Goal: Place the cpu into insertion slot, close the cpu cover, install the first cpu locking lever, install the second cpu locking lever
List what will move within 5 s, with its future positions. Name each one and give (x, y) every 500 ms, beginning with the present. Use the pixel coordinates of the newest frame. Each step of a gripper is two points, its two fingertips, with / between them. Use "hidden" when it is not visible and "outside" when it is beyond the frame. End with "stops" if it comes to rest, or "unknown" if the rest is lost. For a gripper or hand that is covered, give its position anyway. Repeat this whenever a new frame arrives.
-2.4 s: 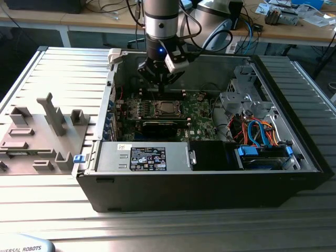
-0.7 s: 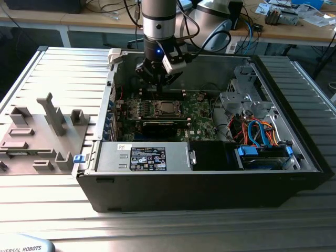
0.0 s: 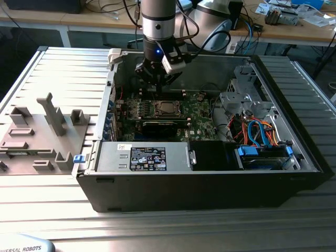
gripper: (159, 95)/(159, 95) (158, 95)/(158, 95) (157, 95)/(157, 95) (156, 95)/(156, 95) (156, 95)/(155, 95) (155, 95)/(155, 95) stops

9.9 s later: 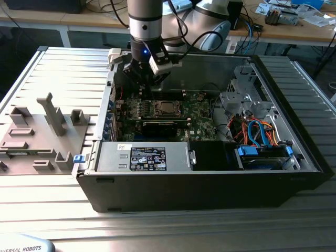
gripper: (148, 95)/(148, 95) (148, 94)/(148, 94) (148, 94)/(148, 94) (148, 94)/(148, 94) (147, 94)/(147, 94) (143, 94)/(143, 94) (142, 94)/(142, 94) stops

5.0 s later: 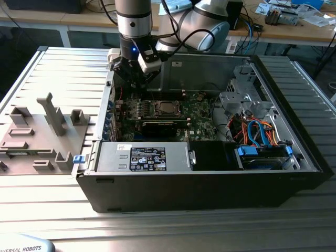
thin metal CPU locking lever: (153, 97) (153, 97) (153, 97) (153, 97) (153, 97) (153, 97) (154, 96) (155, 96) (155, 96) (156, 95) (160, 96)
gripper: (140, 94)/(140, 94) (141, 94)/(141, 94) (142, 93)/(142, 93) (143, 90)/(143, 90) (145, 89)/(145, 89) (148, 88)/(147, 88) (150, 88)/(149, 88) (151, 88)/(151, 88) (152, 88)/(152, 88) (154, 88)/(154, 88) (155, 88)/(155, 88)

